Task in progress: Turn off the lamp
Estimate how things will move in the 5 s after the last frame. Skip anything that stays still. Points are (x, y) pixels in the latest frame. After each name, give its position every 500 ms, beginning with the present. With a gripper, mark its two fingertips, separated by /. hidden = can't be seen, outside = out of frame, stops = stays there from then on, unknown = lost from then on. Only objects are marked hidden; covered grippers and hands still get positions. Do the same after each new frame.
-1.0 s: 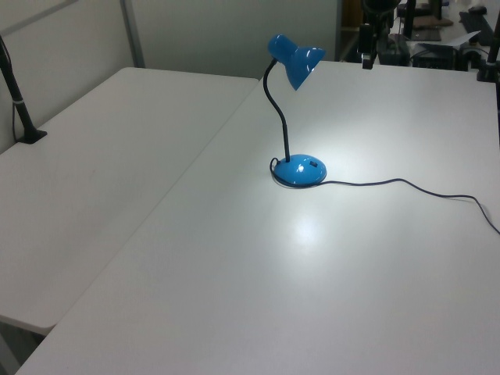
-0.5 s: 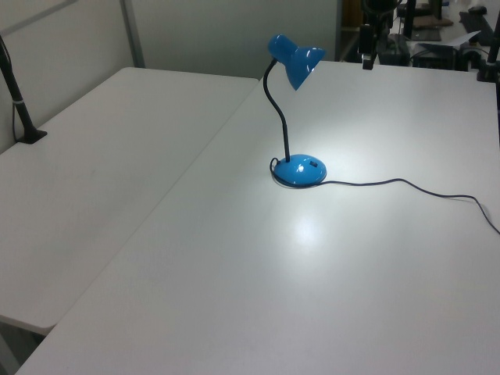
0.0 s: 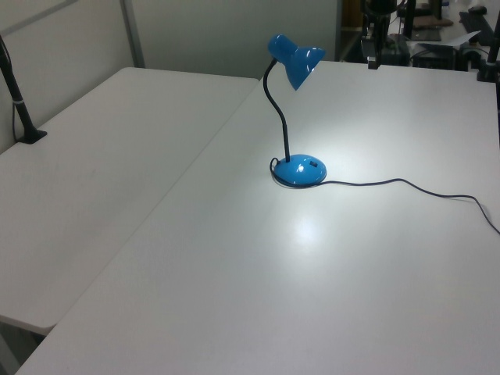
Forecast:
gripper: (375, 66)/(373, 70) (370, 87)/(369, 88) (369, 125)/(368, 125) (353, 151)/(353, 151) (336, 163)/(335, 163) (322, 162)/(322, 163) (318, 165)/(318, 165) (318, 166)/(318, 166) (323, 168)/(322, 169) (359, 147)/(358, 149) (370, 94)/(364, 104)

